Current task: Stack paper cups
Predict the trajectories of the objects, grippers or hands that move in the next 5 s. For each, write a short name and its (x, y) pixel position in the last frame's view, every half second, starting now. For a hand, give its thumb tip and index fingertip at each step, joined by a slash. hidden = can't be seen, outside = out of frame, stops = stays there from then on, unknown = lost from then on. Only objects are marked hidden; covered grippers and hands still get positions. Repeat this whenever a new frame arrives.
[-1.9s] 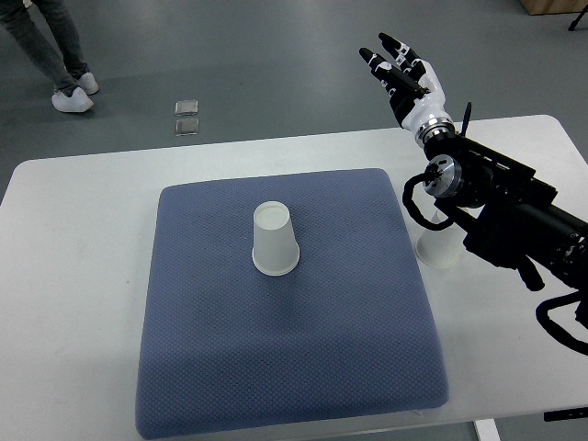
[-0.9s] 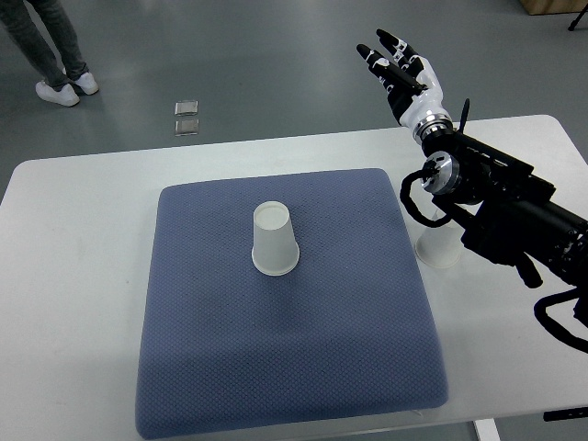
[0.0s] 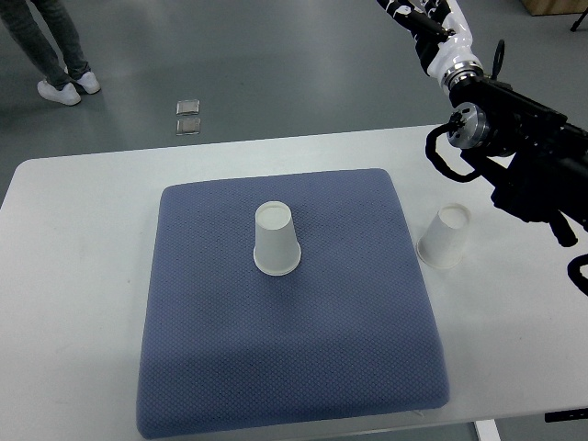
black and white robot hand: (397, 9)/(398, 0) (396, 0)/(404, 0) (365, 61)/(354, 17) (415, 129)/(386, 98) (448, 179)/(413, 157) (465, 215)/(433, 193) (465, 235)/(435, 213) (463, 250)/(434, 228) (456, 258)/(429, 238) (445, 256)/(426, 241) (441, 251)/(425, 240)

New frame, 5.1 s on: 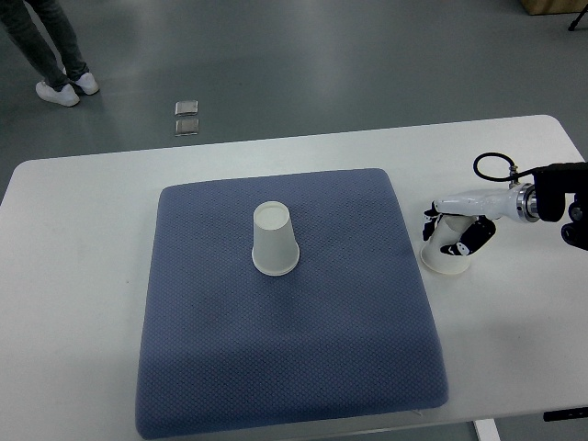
white paper cup: (449, 242) (411, 199) (373, 156) (299, 170) (271, 188) (268, 199) (269, 201) (272, 212) (275, 232) stops
black and white robot hand: (441, 250)/(425, 240) (404, 208)/(386, 198) (367, 165)/(346, 157) (293, 179)/(270, 174) (265, 199)/(241, 196) (261, 210)/(239, 205) (262, 212)/(240, 206) (266, 218)/(239, 210) (274, 226)/(238, 214) (266, 178)/(228, 156) (258, 93)/(236, 62)

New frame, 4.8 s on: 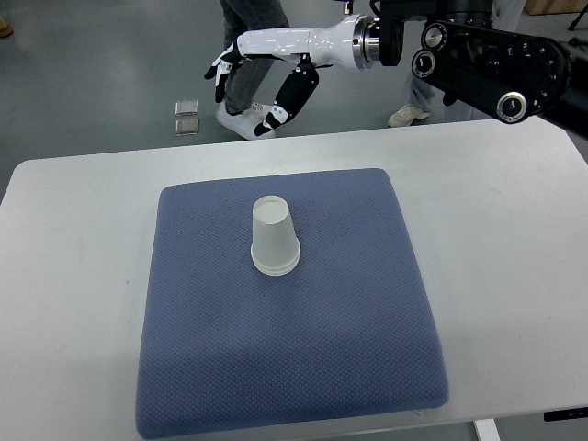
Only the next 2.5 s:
black and white robot hand: (255, 133)/(219, 102) (262, 31)/(262, 0) (341, 12)/(343, 0) (396, 12)/(396, 0) (406, 42)/(402, 13) (404, 61)/(400, 31)

